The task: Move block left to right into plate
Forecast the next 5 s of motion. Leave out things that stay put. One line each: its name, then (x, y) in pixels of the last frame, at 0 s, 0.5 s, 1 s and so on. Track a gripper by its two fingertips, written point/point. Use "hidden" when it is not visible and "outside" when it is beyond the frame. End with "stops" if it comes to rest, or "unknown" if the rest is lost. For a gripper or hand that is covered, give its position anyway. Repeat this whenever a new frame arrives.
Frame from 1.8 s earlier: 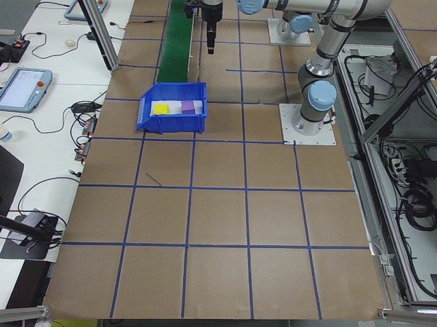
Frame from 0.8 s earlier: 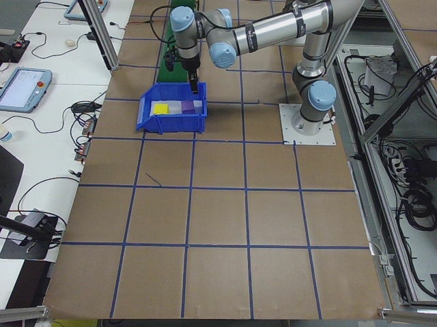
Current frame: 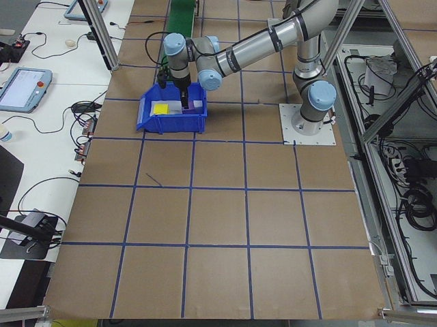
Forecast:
purple block: (188, 108) (187, 107) (186, 107) (183, 96) (178, 76) (174, 70) (170, 71) (171, 68) (173, 65) (174, 62) (174, 58)
robot's left gripper: (186, 108)/(186, 93) (187, 112)/(187, 103) (186, 109)/(186, 107) (180, 95)/(180, 93) (177, 74)/(177, 71) (173, 68)/(173, 64) (169, 74)/(171, 63) (171, 73)/(172, 60) (172, 71)/(173, 58) (162, 89)/(163, 76) (155, 105)/(157, 91)
robot's right gripper: outside outside outside outside outside outside outside (201, 3)/outside (182, 13)/(185, 6) (172, 21)/(175, 16) (171, 26)/(174, 21)

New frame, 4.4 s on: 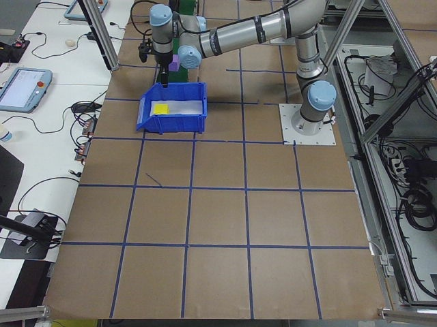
purple block: (173, 63) (174, 59) (174, 55) (174, 50) (175, 47) (176, 43) (176, 40) hidden hidden hidden hidden
yellow block: (161, 110) (161, 110) (162, 110) (162, 110) (165, 98) (168, 87) (170, 78) (172, 72) (173, 69) stops
robot's left gripper: (165, 86)/(166, 72) (156, 101)/(158, 87) (158, 112)/(159, 98) (161, 114)/(162, 110) (159, 110)/(159, 107) (166, 97)/(167, 94) (172, 74)/(172, 72) (172, 69)/(172, 66) (173, 73)/(175, 61) (176, 65)/(178, 53) (189, 54)/(190, 42)
robot's right gripper: (174, 19)/(177, 14) (171, 25)/(174, 20) (171, 27)/(174, 22) (172, 29)/(175, 25) (173, 29)/(175, 25) (172, 29)/(175, 25) (174, 31)/(177, 27) (176, 35)/(177, 33) (175, 32)/(176, 30) (182, 8)/(183, 6) outside

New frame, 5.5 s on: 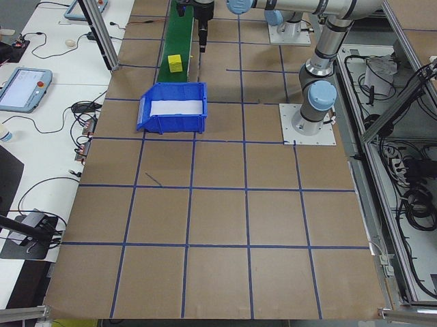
yellow block: (175, 63) (175, 59) (176, 55) (177, 51) (177, 48) (177, 44) (178, 40) (179, 37) (179, 33) (180, 29) hidden
robot's right gripper: outside outside outside outside outside outside (181, 8)/(184, 5) (179, 16)/(182, 14) (181, 21)/(184, 19) (182, 24)/(185, 22) (184, 29)/(186, 27)

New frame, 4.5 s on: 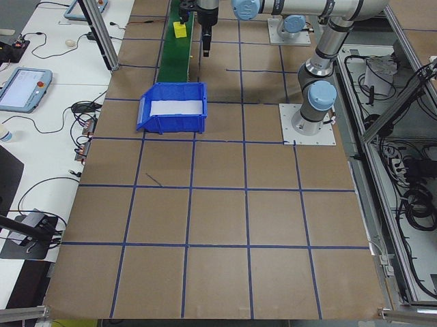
robot's right gripper: (182, 24)/(185, 22) (184, 29)/(186, 27) (184, 21)/(185, 18) outside outside outside outside outside outside outside outside

